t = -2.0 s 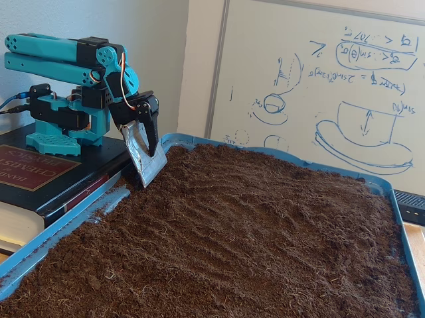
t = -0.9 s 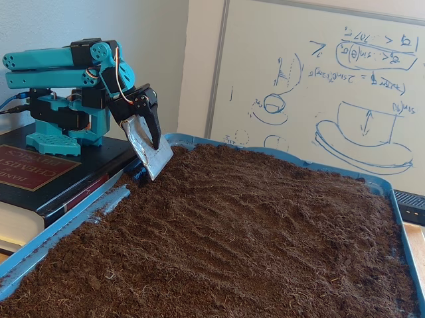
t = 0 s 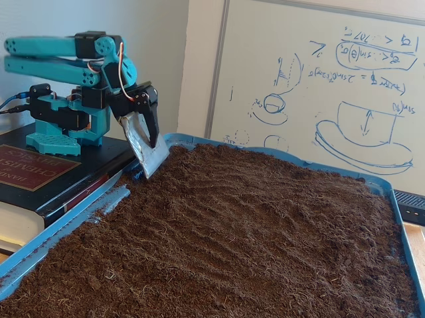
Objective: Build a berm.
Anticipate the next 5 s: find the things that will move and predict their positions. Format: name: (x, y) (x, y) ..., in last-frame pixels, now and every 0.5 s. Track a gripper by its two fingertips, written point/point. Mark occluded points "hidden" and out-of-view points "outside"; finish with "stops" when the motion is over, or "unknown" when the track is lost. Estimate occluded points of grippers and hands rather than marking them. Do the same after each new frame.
silver scoop blade: (144, 144) (152, 130) (153, 144) (158, 155) (157, 159) (165, 162) (173, 166) (179, 170) (186, 174) (194, 177) (200, 177)
robot gripper: (153, 148)/(148, 150) (159, 134)/(153, 134) (158, 149)/(153, 149) (163, 162)/(158, 161) (162, 168)/(157, 166) (169, 171)/(164, 169) (177, 175)/(172, 173) (186, 177)/(179, 176) (197, 180)/(187, 179) (204, 183)/(193, 182) (210, 183)/(199, 182)

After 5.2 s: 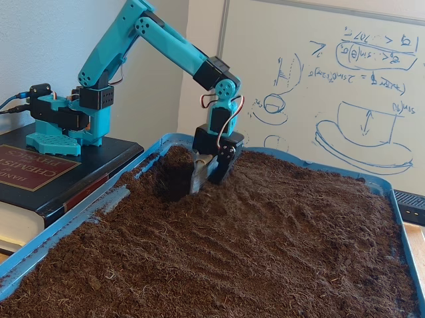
silver scoop blade: (202, 176) (210, 149) (192, 134) (181, 138) (175, 151) (170, 157) (174, 159) (179, 160) (186, 161) (194, 161) (201, 156)
robot gripper: (212, 182)/(201, 182) (215, 157)/(209, 156) (196, 141)/(191, 141) (185, 145)/(180, 144) (180, 156)/(175, 156) (174, 163)/(169, 163) (178, 165)/(173, 164) (184, 167)/(178, 166) (192, 166)/(186, 166) (201, 166)/(194, 166) (208, 161)/(201, 161)

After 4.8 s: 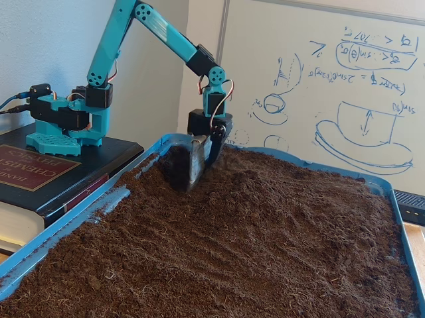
silver scoop blade: (199, 161) (204, 149) (209, 138) (191, 143) (178, 147) (182, 148) (187, 152) (195, 155) (211, 154) (214, 156) (222, 149)
robot gripper: (207, 166)/(199, 166) (211, 153)/(205, 154) (215, 141)/(211, 142) (197, 147)/(192, 148) (183, 152)/(179, 152) (186, 152)/(181, 152) (192, 156)/(187, 156) (201, 160)/(195, 160) (218, 158)/(212, 158) (222, 160)/(216, 161) (229, 153)/(224, 155)

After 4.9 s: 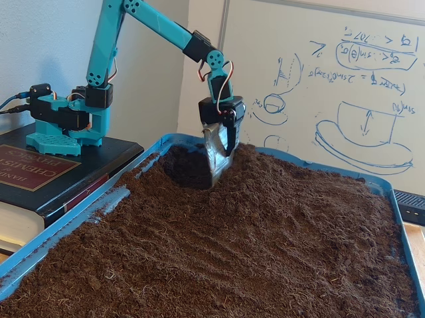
silver scoop blade: (219, 152) (231, 138) (193, 136) (144, 139) (136, 159) (143, 172) (153, 177) (162, 179) (171, 182) (180, 185) (195, 183)
robot gripper: (227, 156)/(221, 158) (238, 140)/(233, 142) (199, 140)/(194, 142) (150, 144)/(145, 146) (141, 165)/(136, 165) (148, 178)/(143, 178) (158, 186)/(153, 185) (167, 189)/(162, 188) (178, 193)/(171, 191) (188, 198)/(181, 195) (204, 195)/(196, 193)

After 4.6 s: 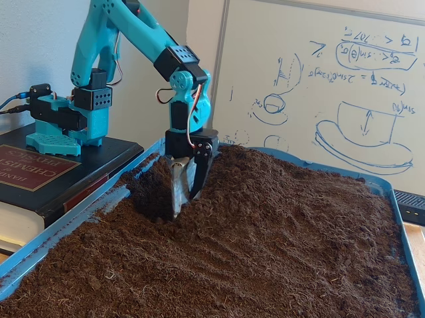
silver scoop blade: (182, 185) (199, 183) (216, 180) (230, 176) (239, 166) (251, 136) (264, 163) (278, 190) (291, 217) (280, 217) (269, 217)
robot gripper: (190, 199)/(183, 196) (208, 194)/(200, 193) (226, 190)/(217, 189) (242, 186)/(233, 185) (251, 172)/(243, 174) (264, 145)/(257, 146) (276, 170)/(269, 171) (288, 194)/(282, 196) (299, 219)/(294, 221) (288, 220)/(283, 222) (277, 221)/(272, 222)

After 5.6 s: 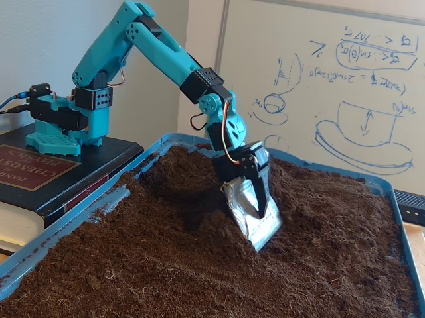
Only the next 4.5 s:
silver scoop blade: (252, 211) (244, 201) (260, 144) (301, 152) (304, 192) (296, 202) (283, 198) (271, 195) (271, 169) (270, 143)
robot gripper: (261, 218)/(256, 219) (252, 205)/(246, 207) (269, 149)/(264, 152) (311, 156)/(306, 159) (313, 196)/(308, 198) (305, 206)/(300, 208) (292, 203)/(287, 204) (280, 199)/(274, 201) (280, 173)/(274, 175) (280, 147)/(274, 149)

